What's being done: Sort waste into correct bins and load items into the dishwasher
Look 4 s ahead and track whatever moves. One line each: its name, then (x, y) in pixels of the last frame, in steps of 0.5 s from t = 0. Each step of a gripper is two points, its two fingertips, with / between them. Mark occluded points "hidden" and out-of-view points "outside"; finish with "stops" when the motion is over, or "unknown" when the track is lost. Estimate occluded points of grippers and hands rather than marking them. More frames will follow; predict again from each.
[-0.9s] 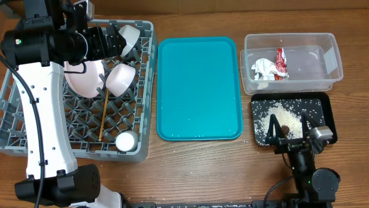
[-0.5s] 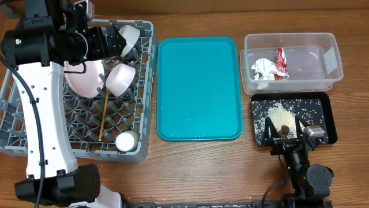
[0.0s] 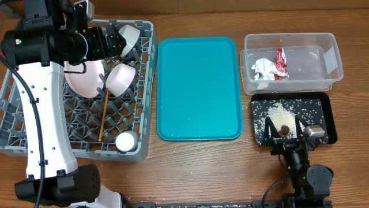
robot's left gripper: (96, 51)/(125, 43) (96, 51)/(125, 43) (78, 42)/(113, 38) (90, 98)/(124, 98) (101, 122)/(132, 122) stops

